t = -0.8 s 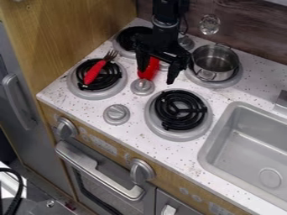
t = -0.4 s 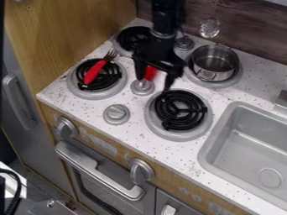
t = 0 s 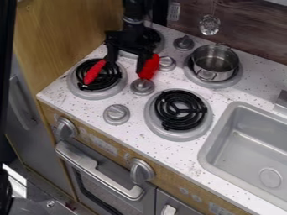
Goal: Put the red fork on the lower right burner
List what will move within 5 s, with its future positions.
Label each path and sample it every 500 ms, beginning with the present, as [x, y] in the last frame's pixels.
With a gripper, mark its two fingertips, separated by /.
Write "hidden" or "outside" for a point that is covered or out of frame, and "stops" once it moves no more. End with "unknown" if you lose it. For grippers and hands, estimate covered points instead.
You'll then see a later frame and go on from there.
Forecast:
red-handled fork: [99, 68] [99, 68] [99, 68] [101, 67] [102, 66] [100, 66] [112, 66] [134, 67] [158, 92] [169, 109] [170, 114]
black robot gripper: [110, 66]/[139, 73] [86, 68]/[114, 72] [74, 71]/[100, 73] [78, 75]/[105, 78] [82, 80]/[109, 83] [85, 80]/[104, 82] [98, 81]/[114, 82] [118, 83]/[132, 87] [140, 106]/[154, 113] [151, 122]/[164, 130] [151, 118]/[170, 129]

